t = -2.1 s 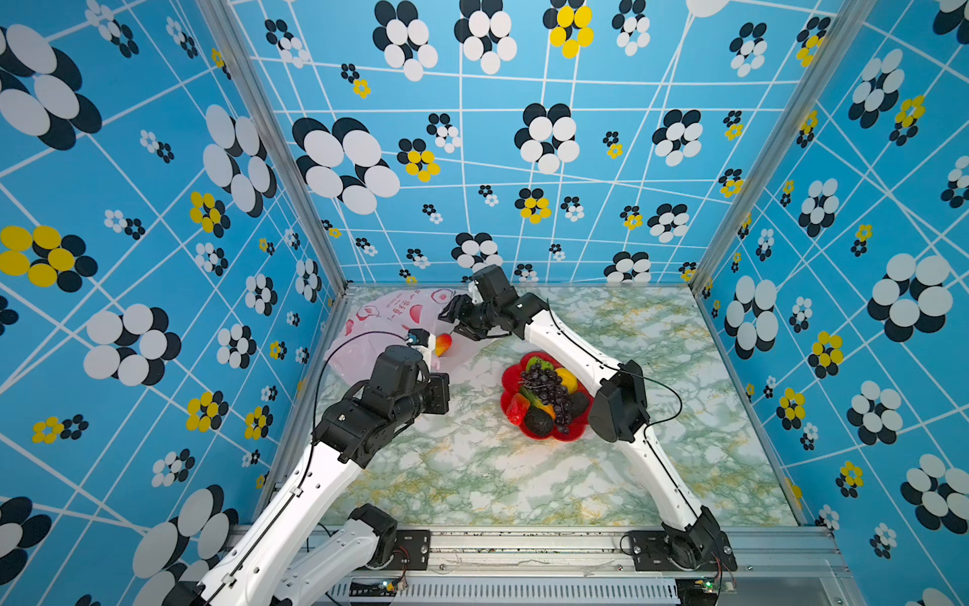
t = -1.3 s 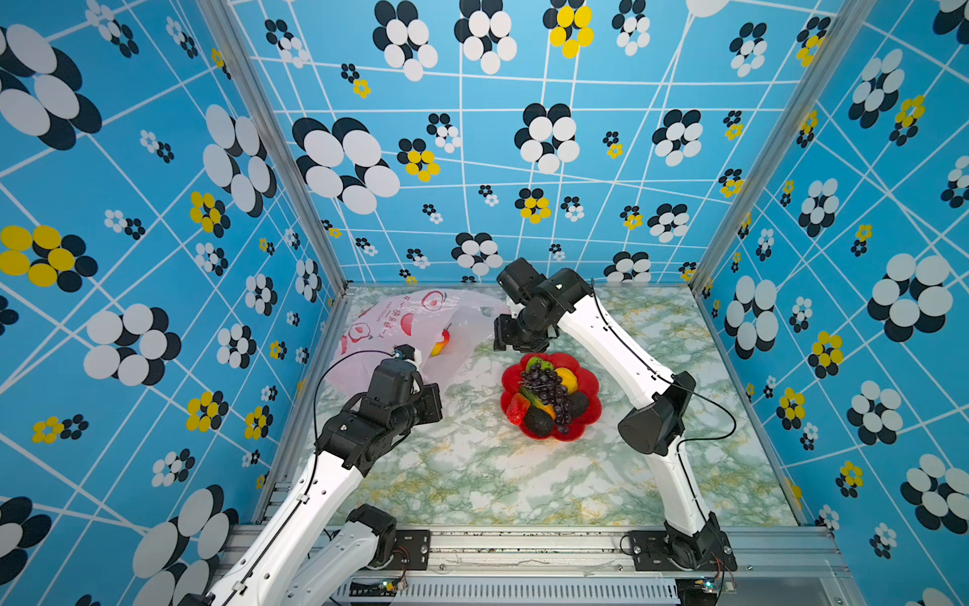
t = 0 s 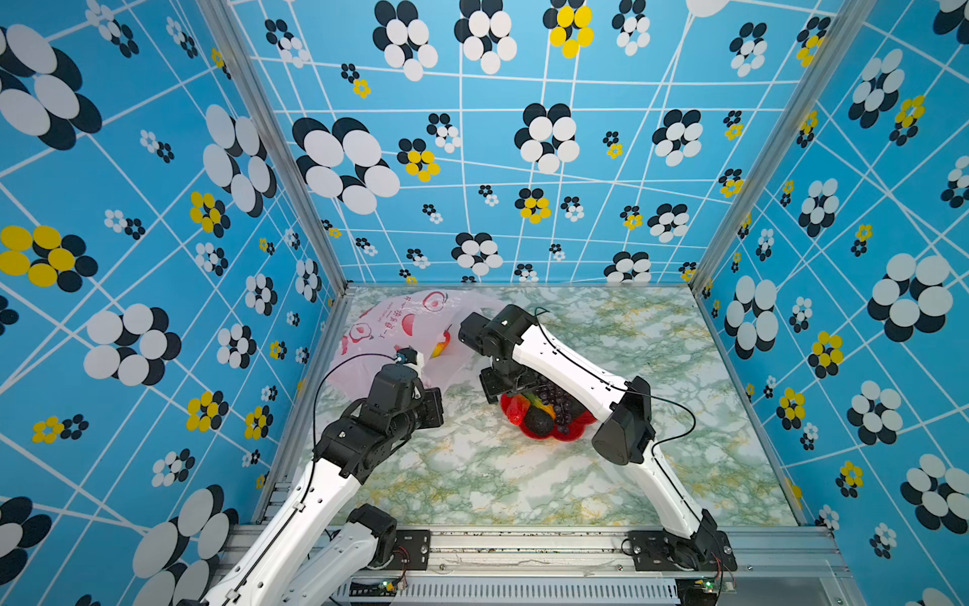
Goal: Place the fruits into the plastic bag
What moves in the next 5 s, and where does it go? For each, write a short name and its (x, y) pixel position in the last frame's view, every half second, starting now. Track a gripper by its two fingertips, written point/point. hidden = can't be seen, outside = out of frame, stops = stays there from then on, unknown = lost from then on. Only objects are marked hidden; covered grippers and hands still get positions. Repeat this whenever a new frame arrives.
red-orange mango: (518, 408) (518, 408) (518, 408) (521, 409) (522, 406) (525, 404) (507, 386) (466, 364) (442, 361) hidden hidden
robot's right gripper: (497, 402)/(524, 392) (504, 413)/(528, 402) (509, 417)/(529, 406) (514, 413)/(527, 406) (515, 409)/(527, 403) (524, 410)/(536, 405) (507, 385)/(519, 386) (454, 358)/(464, 362) (433, 359)/(441, 365) (422, 354)/(430, 363) (425, 347)/(440, 361)

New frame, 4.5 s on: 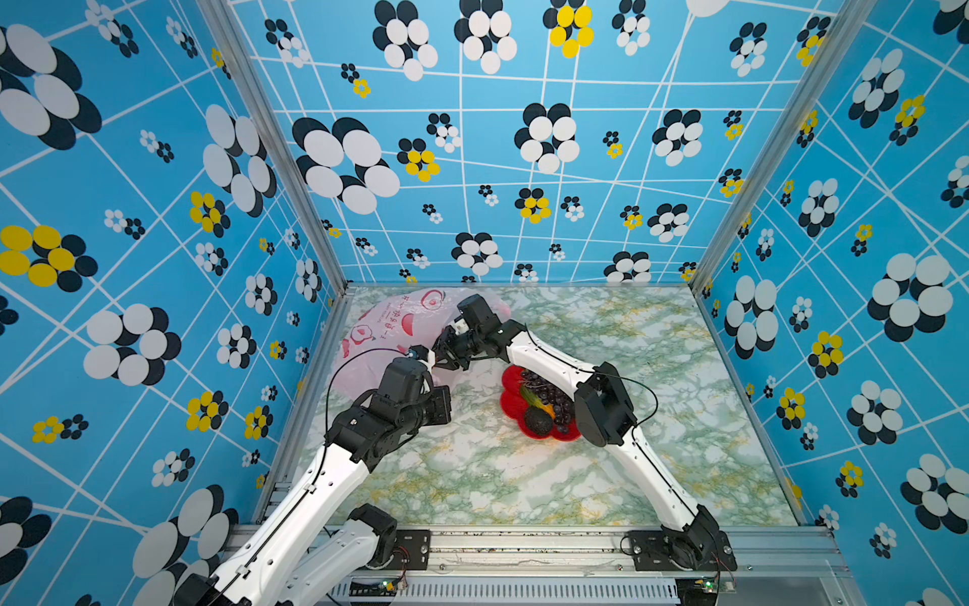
pink translucent plastic bag: (404, 342) (403, 344) (408, 347) (419, 353) (431, 363) (434, 372) stops
red-yellow mango: hidden (439, 350) (441, 351) (447, 354) (459, 363) (464, 370) stops
robot's left gripper: (449, 398)/(450, 398) (451, 400)/(451, 400) (454, 399)/(455, 399) (478, 409)/(479, 409) (497, 418)/(498, 418) (462, 429)/(463, 429) stops
robot's right gripper: (422, 355)/(430, 363) (425, 348)/(439, 362) (451, 338)/(469, 349) (518, 346)/(548, 347) (555, 379)/(593, 375) (545, 389)/(580, 382) (537, 390)/(571, 383) (532, 393)/(564, 385) (535, 394)/(561, 388) (537, 393)/(555, 389) (547, 388)/(560, 387)

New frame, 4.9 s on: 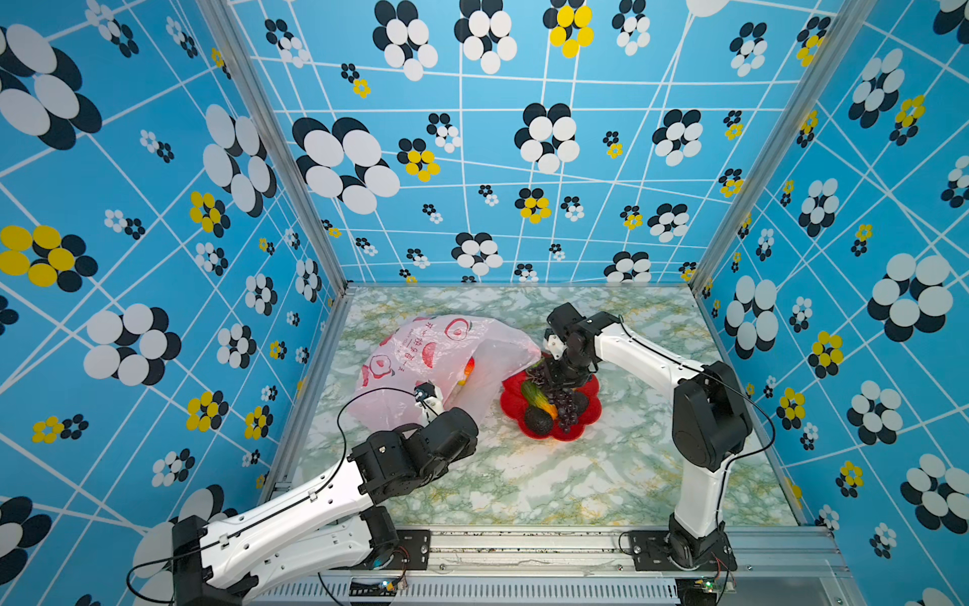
dark purple grape bunch: (556, 388) (566, 379) (568, 345) (560, 314) (526, 336) (493, 358) (475, 376) (478, 385) (471, 387) (474, 379) (485, 358)
robot's left gripper: (462, 431)/(462, 431) (467, 428)/(468, 427) (474, 425)/(475, 424) (473, 418)/(474, 417) (475, 409)/(476, 409) (472, 400)/(472, 400) (468, 384)/(469, 383) (480, 372)/(481, 372) (476, 365)/(477, 365) (467, 388)/(468, 387) (462, 417)/(462, 417)
robot's right gripper: (545, 389)/(559, 388) (559, 374)/(570, 376) (568, 343)/(577, 349) (554, 310)/(560, 317) (504, 317)/(510, 322) (469, 347)/(476, 351) (473, 381)/(479, 385) (468, 388)/(474, 392) (453, 406)/(460, 407) (472, 384)/(482, 385) (479, 358)/(488, 360)

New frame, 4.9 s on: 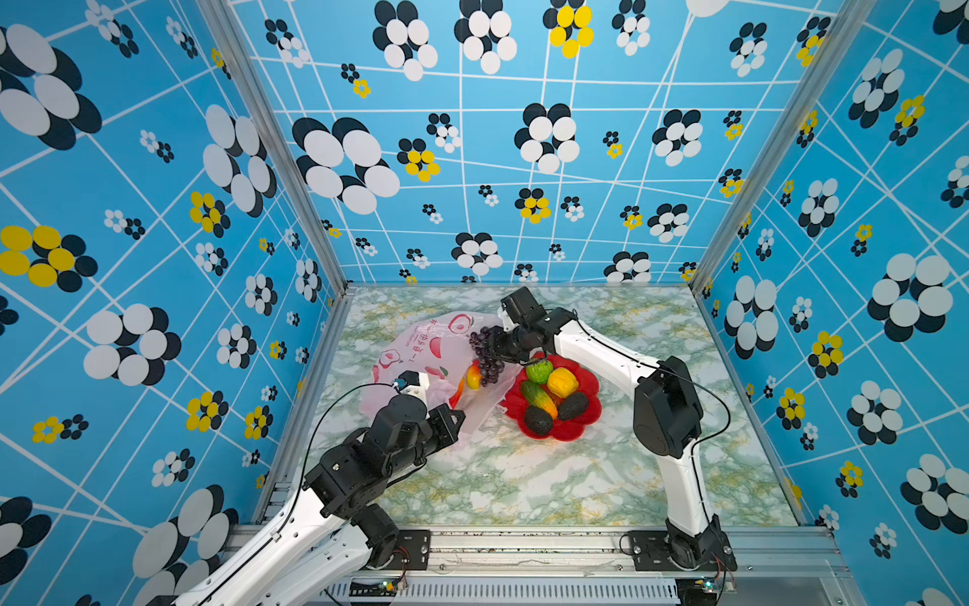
dark purple grape bunch: (488, 351) (473, 389) (466, 398) (467, 405) (470, 394) (472, 372) (469, 359) (457, 370) (454, 379) stops
robot's left gripper: (463, 415)/(464, 415) (445, 425)/(445, 425) (439, 412)/(439, 412) (444, 385)/(444, 385) (458, 369)/(458, 369) (472, 402)/(472, 402) (461, 428)/(461, 428) (459, 434)/(460, 434) (454, 429)/(454, 429) (436, 419)/(436, 419) (438, 417)/(438, 417)
robot's right gripper: (483, 353)/(492, 356) (471, 394)/(479, 396) (464, 407)/(470, 402) (463, 414)/(468, 408) (456, 409)/(463, 402) (465, 354)/(475, 356) (457, 334)/(468, 340) (432, 353)/(445, 361) (444, 361)/(462, 366) (479, 349)/(504, 350) (554, 334)/(592, 331)

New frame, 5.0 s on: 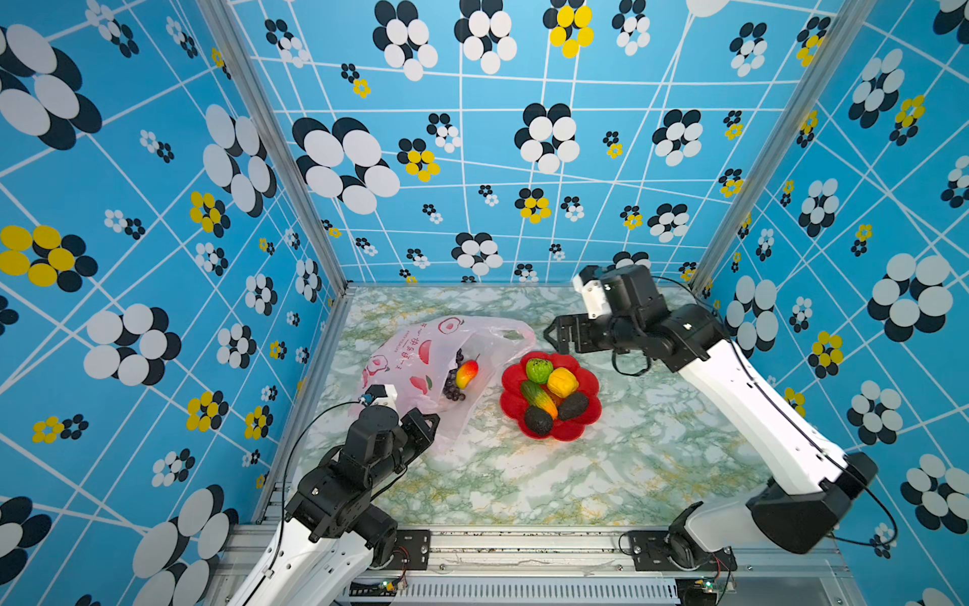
dark avocado: (574, 405) (574, 405) (574, 405) (574, 405) (574, 405) (573, 404) (572, 403) (577, 396) (561, 365) (512, 350) (480, 367)
robot's right gripper: (545, 335)/(583, 331) (584, 374)/(623, 379) (574, 398)/(605, 408) (566, 403)/(595, 412) (561, 405)/(589, 413) (559, 403)/(586, 412) (562, 402)/(582, 408) (568, 390)/(587, 397) (558, 358)/(574, 366) (506, 341)/(520, 348) (473, 364)/(487, 370)

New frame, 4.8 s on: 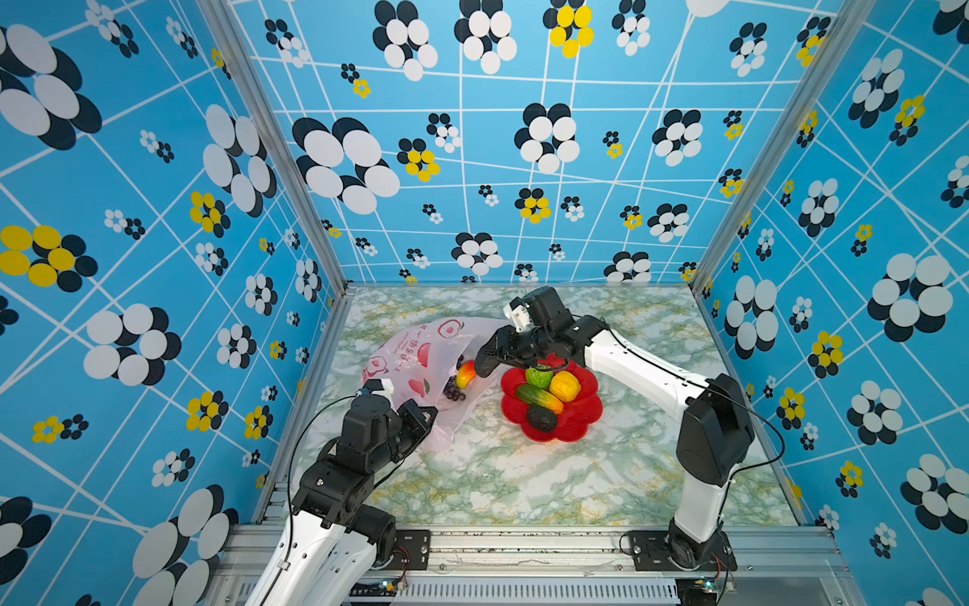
dark avocado: (488, 361) (469, 377) (453, 391) (444, 401) (441, 406) (439, 410) stops
robot's right gripper: (480, 353)/(494, 359) (468, 372)/(481, 379) (447, 378)/(461, 385) (431, 397)/(445, 403) (431, 402)/(446, 408) (432, 405)/(456, 411) (437, 384)/(464, 385) (477, 362)/(507, 363) (540, 412)/(577, 413) (534, 420)/(571, 423) (525, 422)/(561, 424)

